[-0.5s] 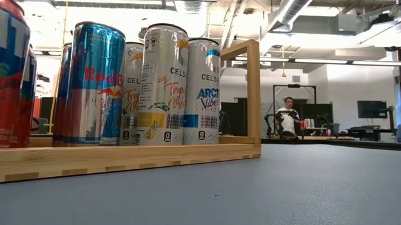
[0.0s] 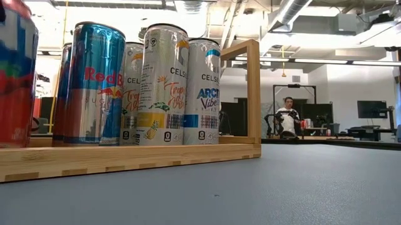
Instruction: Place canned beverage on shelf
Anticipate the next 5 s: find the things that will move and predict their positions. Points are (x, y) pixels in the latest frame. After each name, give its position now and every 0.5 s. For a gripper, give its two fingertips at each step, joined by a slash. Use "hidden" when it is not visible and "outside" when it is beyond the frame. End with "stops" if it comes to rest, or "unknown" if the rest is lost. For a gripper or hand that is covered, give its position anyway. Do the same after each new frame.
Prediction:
robot's left gripper: outside/(6, 7) outside outside outside outside outside outside outside outside outside outside

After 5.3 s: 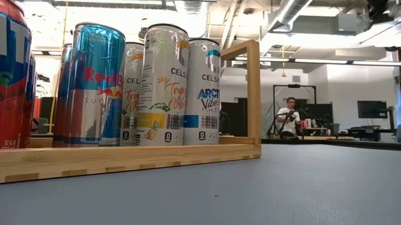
robot's left gripper: outside outside outside (73, 11)/outside outside outside outside outside stops
robot's right gripper: outside outside/(340, 13) outside/(339, 3) (367, 13)/(330, 39) (361, 23)/(327, 45) stops

